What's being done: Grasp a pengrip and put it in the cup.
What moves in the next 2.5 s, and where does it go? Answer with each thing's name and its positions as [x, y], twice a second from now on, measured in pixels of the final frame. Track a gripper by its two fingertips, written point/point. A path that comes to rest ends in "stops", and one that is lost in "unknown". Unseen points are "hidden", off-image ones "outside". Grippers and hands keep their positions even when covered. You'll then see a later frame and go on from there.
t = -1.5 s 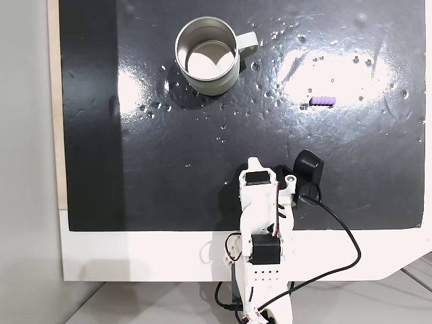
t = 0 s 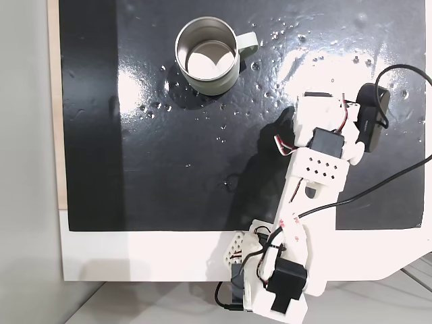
gripper: [311, 106]/[313, 94] [331, 107]/[333, 88] [324, 117]/[324, 115] [306, 88]/[306, 88] [235, 56]/[235, 56] [211, 50]/[211, 49]

